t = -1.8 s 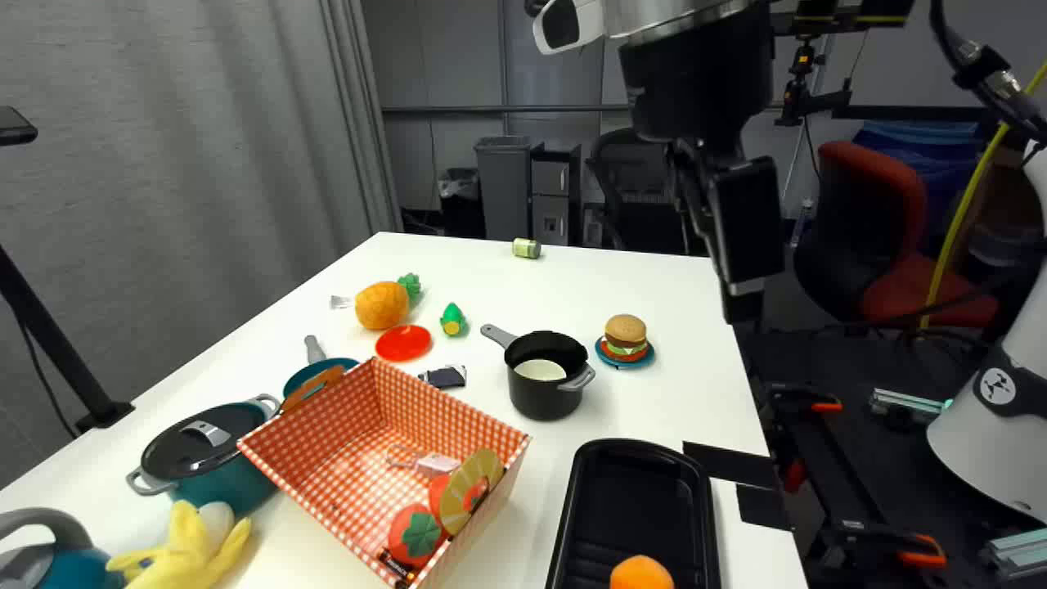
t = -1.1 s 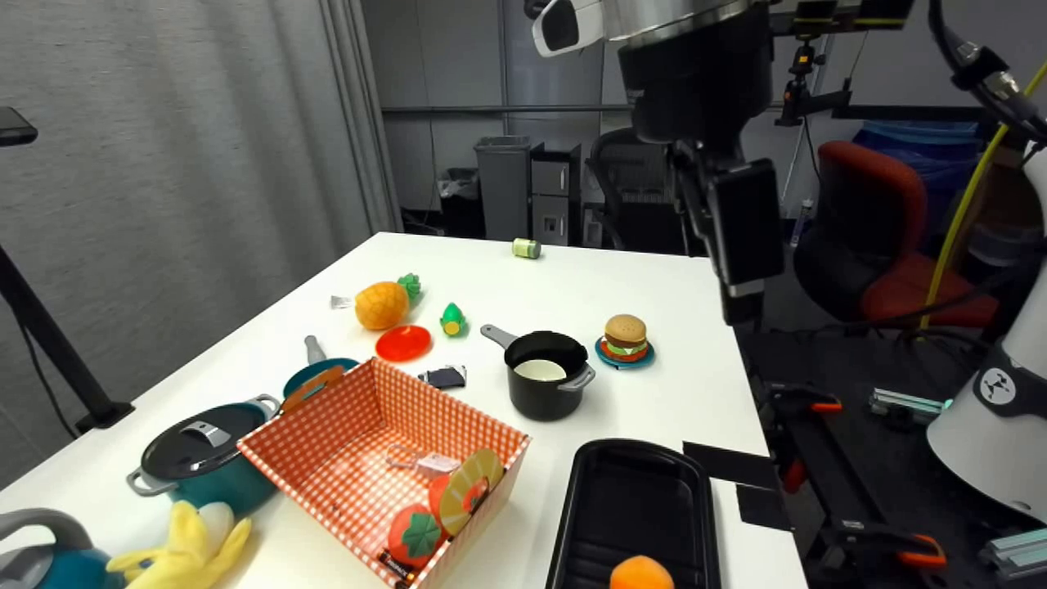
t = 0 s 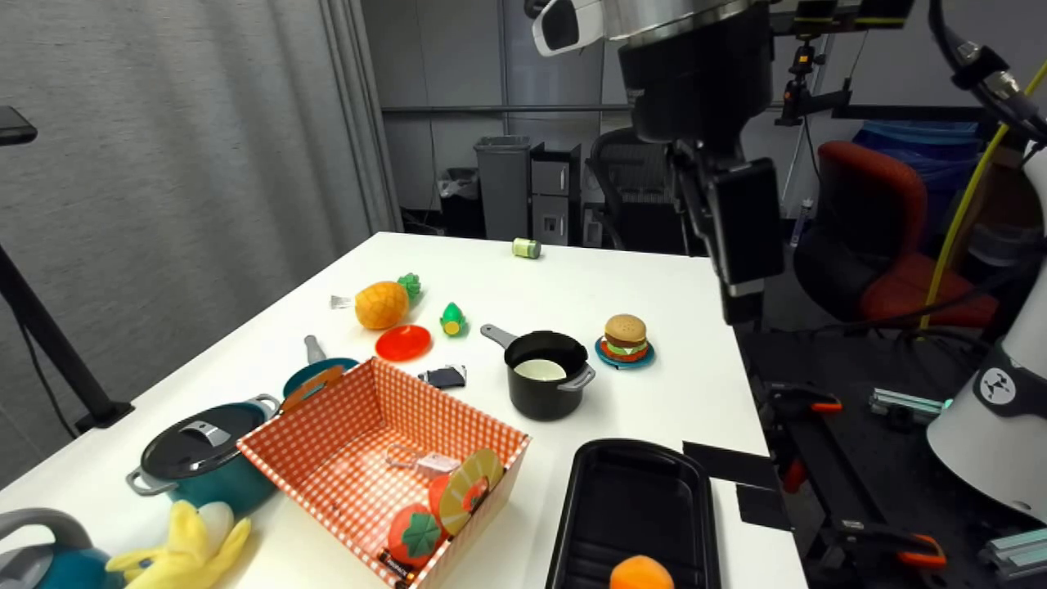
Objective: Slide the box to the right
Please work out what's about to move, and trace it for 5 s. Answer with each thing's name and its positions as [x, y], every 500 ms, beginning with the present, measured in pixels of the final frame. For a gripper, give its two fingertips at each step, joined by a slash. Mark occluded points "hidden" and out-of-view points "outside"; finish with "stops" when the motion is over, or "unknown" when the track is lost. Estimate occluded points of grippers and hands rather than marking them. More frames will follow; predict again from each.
black robot gripper: [744, 321]/[700, 254] [744, 321]/[700, 254] [744, 321]/[700, 254] [728, 317]/[688, 251] [656, 308]/[634, 244] [568, 311]/[572, 245] [484, 342]/[507, 275] [400, 384]/[438, 317] [361, 455]/[404, 380] [345, 501]/[392, 420] [340, 515]/[391, 438]

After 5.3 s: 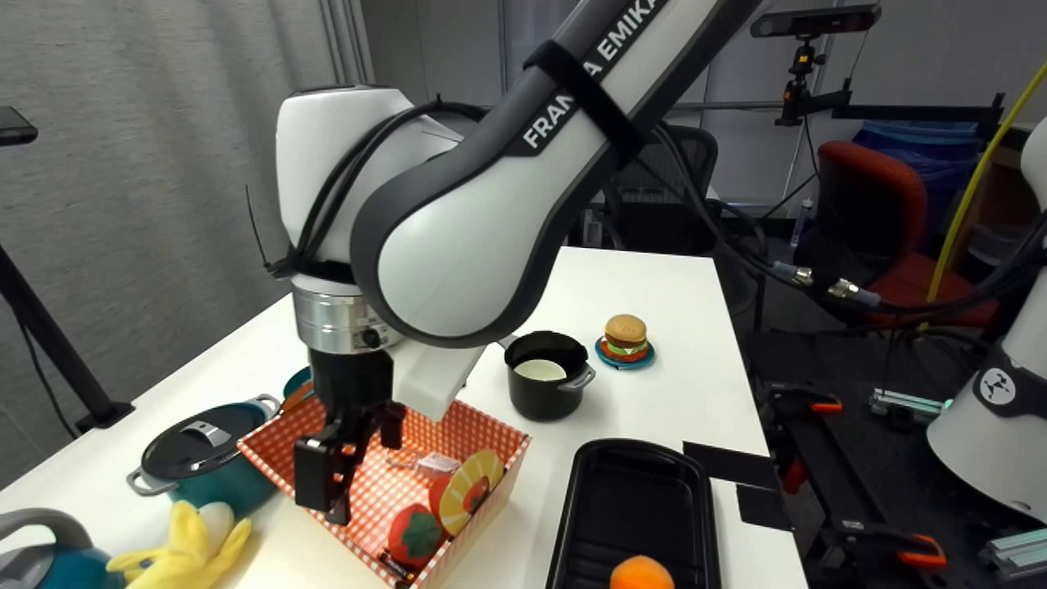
red checkered cardboard box: [386, 473] [386, 473] [387, 472] [389, 471] [396, 468] [420, 450] [442, 434] [472, 413] [509, 390] [533, 375] [533, 375]
small black pot with gray handles: [545, 373] [545, 373] [545, 373] hidden [545, 373] hidden [543, 366] [548, 356] [557, 338] [563, 326] [563, 326]
red plush fruit with green leaves: [416, 535] [416, 535] [420, 535] [435, 527] [450, 517] [484, 486] [502, 466] [521, 445] [543, 422] [558, 407] [558, 407]
toy pineapple slice: [471, 489] [471, 489] [476, 486] [495, 473] [510, 460] [537, 431] [553, 415] [573, 400] [597, 385] [613, 375] [613, 375]
black robot gripper: [337, 522]/[391, 447] [360, 530]/[410, 455] [421, 549]/[465, 474] [453, 538]/[501, 472] [474, 514]/[517, 460] [496, 478]/[538, 429] [508, 459]/[551, 412] [530, 438]/[574, 396] [559, 413]/[602, 376] [581, 396]/[626, 362] [578, 390]/[627, 351]

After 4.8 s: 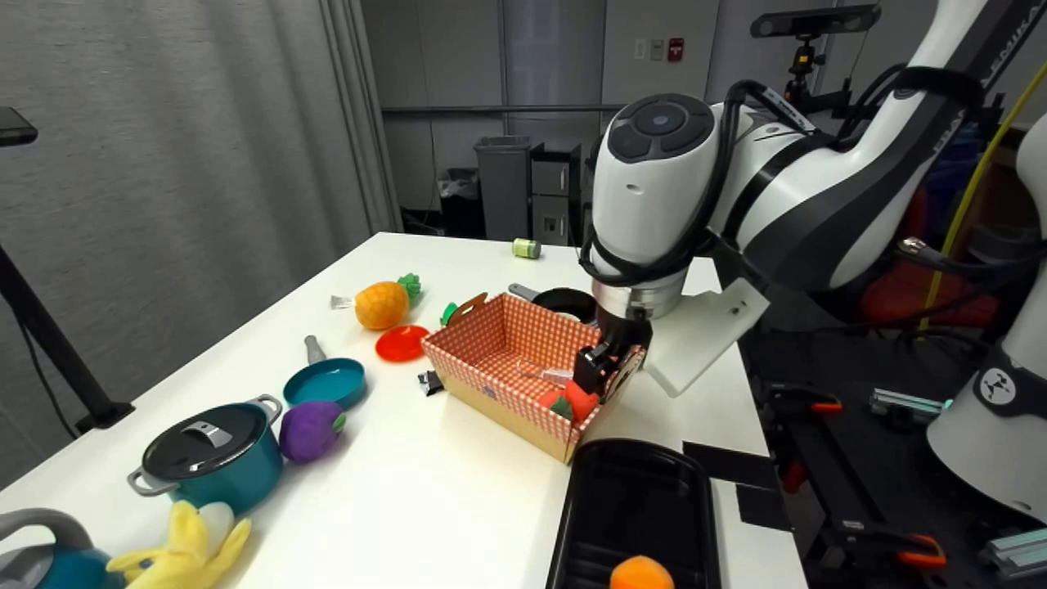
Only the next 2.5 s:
black robot gripper: [584, 396]/[633, 360] [570, 382]/[618, 338] [503, 356]/[549, 303] [426, 392]/[478, 302] [398, 420]/[452, 311] [398, 427]/[450, 316]

